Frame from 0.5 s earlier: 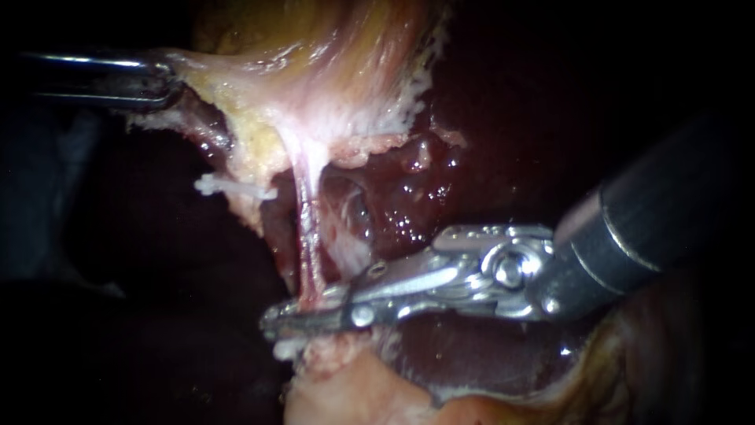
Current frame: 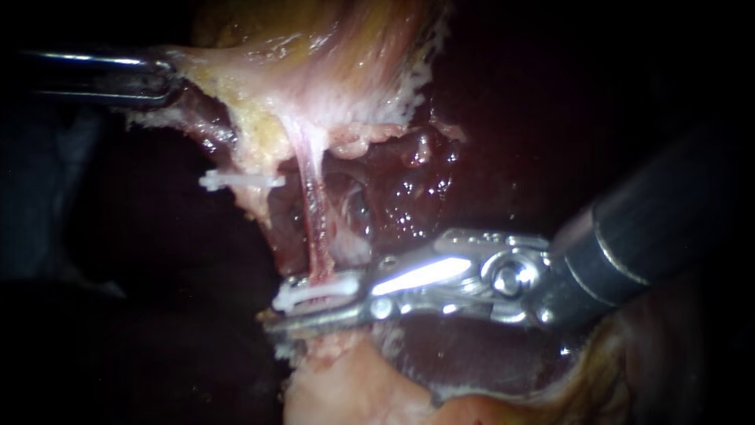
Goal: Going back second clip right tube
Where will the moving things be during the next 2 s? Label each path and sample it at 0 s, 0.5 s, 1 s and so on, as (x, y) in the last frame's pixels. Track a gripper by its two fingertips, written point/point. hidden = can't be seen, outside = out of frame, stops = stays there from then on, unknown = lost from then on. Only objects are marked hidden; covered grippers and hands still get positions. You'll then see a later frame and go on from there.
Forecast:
white plastic clip: (316, 293) (317, 275) (317, 274) (321, 274) (336, 272)
white plastic clip: (319, 309) (321, 290) (321, 289) (323, 289) (337, 287)
white plastic clip: (241, 181) (243, 178) (243, 178) (249, 179) (282, 191)
yellowish gallbladder: (304, 72) (304, 71) (304, 71) (309, 72) (332, 77)
thin pink tissue tube: (316, 227) (317, 220) (317, 220) (321, 220) (343, 220)
left gripper: (183, 78)/(176, 99) (182, 77)/(176, 98) (182, 77)/(176, 98) (189, 80)/(182, 102) (227, 92)/(220, 114)
right gripper: (285, 283)/(265, 327) (339, 250)/(313, 315) (420, 221)/(420, 295) (455, 205)/(455, 282) (458, 207)/(458, 283)

